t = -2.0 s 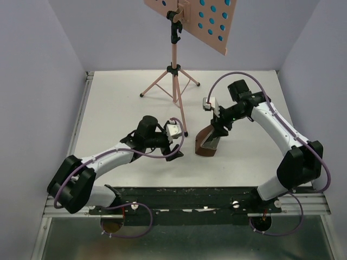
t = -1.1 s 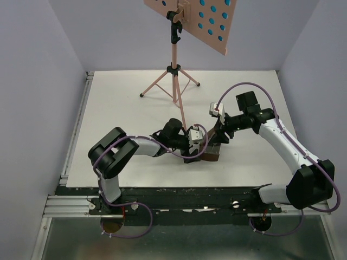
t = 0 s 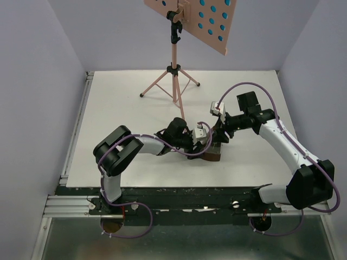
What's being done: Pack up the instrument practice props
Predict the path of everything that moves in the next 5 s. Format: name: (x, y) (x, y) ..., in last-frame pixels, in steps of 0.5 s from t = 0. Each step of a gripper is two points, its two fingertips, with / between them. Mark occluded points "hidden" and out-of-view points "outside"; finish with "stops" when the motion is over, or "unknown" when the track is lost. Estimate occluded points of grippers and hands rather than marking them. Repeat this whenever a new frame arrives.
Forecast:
brown wooden metronome: (211, 146) (232, 142) (253, 139) (266, 136) stops
pink tripod music stand: (182, 53) (182, 53) (182, 53) (182, 53) (182, 53) (182, 53) (181, 54) (176, 59) (172, 70) (170, 73) (173, 71)
blue sheet of music: (167, 3) (167, 3) (167, 3) (167, 3) (167, 3) (167, 3) (167, 3) (167, 5) (180, 9) (177, 16) (183, 23)
blue sheet of music: (210, 19) (210, 19) (210, 19) (210, 19) (210, 19) (210, 19) (209, 20) (201, 25) hidden hidden (179, 54)
robot's left gripper: (201, 146)/(204, 156) (189, 127)/(194, 144) (172, 119)/(179, 135) (169, 123)/(177, 139) (162, 118)/(173, 132) (169, 91)/(182, 96) (178, 89)/(182, 89) (170, 96)/(172, 97) (165, 113)/(166, 114) (163, 116)/(164, 118) (157, 107)/(164, 114)
robot's right gripper: (211, 139)/(213, 130) (220, 146)/(220, 136) (249, 140)/(250, 129) (269, 136)/(270, 125) (264, 132)/(269, 115) (240, 122)/(248, 107) (234, 114)/(242, 102) (218, 114)/(223, 102) (191, 109)/(193, 95) (179, 109)/(179, 105) (187, 109)/(189, 107)

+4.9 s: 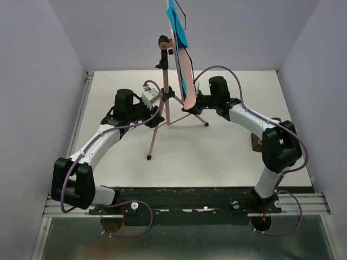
pink tripod music stand: (172, 72) (183, 64) (177, 62) (173, 63) (164, 67) (164, 67) (164, 66) (163, 64) (175, 64) (185, 65) (187, 65)
blue sheet of music: (178, 23) (215, 21) (206, 20) (202, 21) (192, 25) (192, 25) (192, 25) (194, 26) (208, 30) (221, 32) (223, 32)
blue sheet of music: (181, 57) (166, 38) (155, 35) (150, 34) (134, 35) (134, 35) (134, 35) (134, 33) (148, 31) (161, 30) (163, 30)
robot's left gripper: (157, 111)/(164, 118) (163, 98)/(169, 104) (151, 94)/(162, 103) (149, 96)/(159, 104) (146, 97)/(156, 105) (144, 101)/(154, 109) (143, 101)/(153, 109) (144, 98)/(153, 105) (146, 96)/(155, 103) (146, 103)/(156, 110) (144, 104)/(154, 114)
robot's right gripper: (184, 109)/(185, 106) (195, 122)/(199, 115) (197, 128)/(203, 116) (197, 111)/(205, 103) (182, 127)/(187, 116) (189, 107)/(195, 96) (178, 98)/(182, 87) (178, 93)/(179, 91) (190, 94)/(190, 94) (200, 101)/(204, 94) (209, 109)/(220, 94)

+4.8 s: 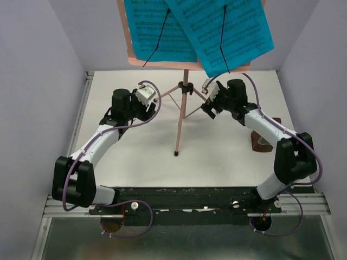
blue sheet of music: (223, 32) (223, 32) (223, 32) (223, 32) (217, 31) (215, 32) (216, 31) (211, 27) (177, 25) (152, 49) (158, 120)
robot's left gripper: (145, 103)/(155, 111) (148, 93)/(158, 109) (177, 67)/(184, 87) (192, 52)/(200, 65) (200, 52)/(207, 62) (203, 50)/(207, 55) (201, 47)/(201, 47) (193, 38)/(193, 38) outside (144, 54)/(144, 54) (143, 140)/(143, 140)
robot's right gripper: (203, 109)/(212, 94) (218, 125)/(229, 107) (227, 99)/(240, 71) (213, 68)/(226, 45) (211, 61)/(224, 39) (205, 59)/(217, 39) (205, 60)/(216, 40) (205, 59)/(216, 38) (206, 59)/(219, 37) (224, 70)/(242, 43) (216, 132)/(224, 110)

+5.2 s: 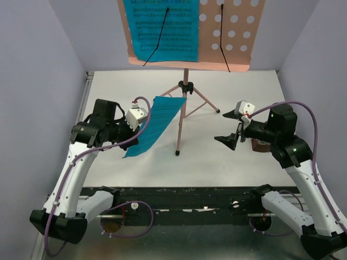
blue sheet of music: (155, 126) (138, 136) (108, 136) (106, 140) (114, 141) stops
blue sheet of music: (163, 30) (163, 30) (163, 30) (163, 30) (163, 30) (163, 30) (163, 30) (163, 30) (170, 31) (171, 32) (163, 32)
robot's left gripper: (139, 143)/(139, 143) (117, 142)/(117, 142) (96, 144)/(96, 144) (89, 148)/(89, 148) (79, 147)/(93, 148) (86, 138)/(102, 139) (97, 68)/(117, 77) (120, 55)/(135, 66) (139, 54)/(151, 66) (135, 56)/(150, 68) (133, 42)/(147, 51)
robot's right gripper: (215, 136)/(223, 116) (211, 132)/(220, 114) (211, 129)/(221, 114) (208, 125)/(218, 110) (208, 125)/(218, 110) (216, 129)/(225, 110) (204, 93)/(211, 67) (176, 77)/(183, 51) (174, 78)/(183, 53) (164, 72)/(172, 50) (155, 66)/(163, 44)

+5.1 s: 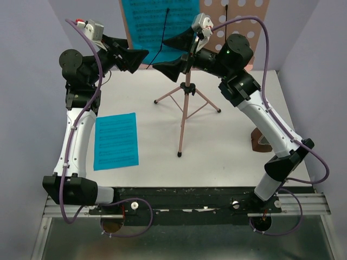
blue sheet of music: (162, 31) (160, 31) (155, 31) (146, 30) (121, 27) (108, 47) (108, 84) (108, 121) (122, 121) (123, 133) (119, 141)
robot's left gripper: (132, 40)/(147, 49) (135, 36)/(145, 42) (131, 35)/(138, 38) (124, 34)/(125, 35) (98, 32)/(98, 32) (47, 33)/(47, 33) (65, 94)/(65, 94) (108, 127)/(108, 127) (116, 107)/(116, 107) (113, 136)/(113, 136) (106, 151)/(106, 151)
robot's right gripper: (153, 64)/(162, 42) (146, 64)/(156, 42) (146, 66)/(153, 44) (146, 66)/(153, 43) (146, 66)/(154, 42) (153, 64)/(166, 42) (185, 100)/(195, 73) (203, 136)/(213, 115) (204, 142)/(214, 124) stops

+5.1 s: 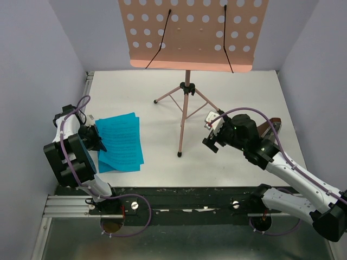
robot's left gripper: (106, 150)/(106, 150) (110, 145)/(110, 145) (107, 147)/(107, 147) (104, 151)/(104, 150) (92, 153)/(104, 144) (101, 116)/(114, 114) (109, 66)/(121, 76) (121, 65)/(132, 77) (130, 71)/(140, 83) (130, 70)/(141, 84) (131, 73)/(142, 87)
robot's right gripper: (204, 139)/(214, 122) (204, 140)/(214, 122) (203, 138)/(213, 121) (203, 139)/(213, 121) (211, 131)/(224, 117) (210, 119)/(219, 116) (206, 103)/(212, 92) (201, 103)/(205, 88) (189, 100)/(192, 90) (190, 95)/(196, 84) (193, 95)/(199, 85)

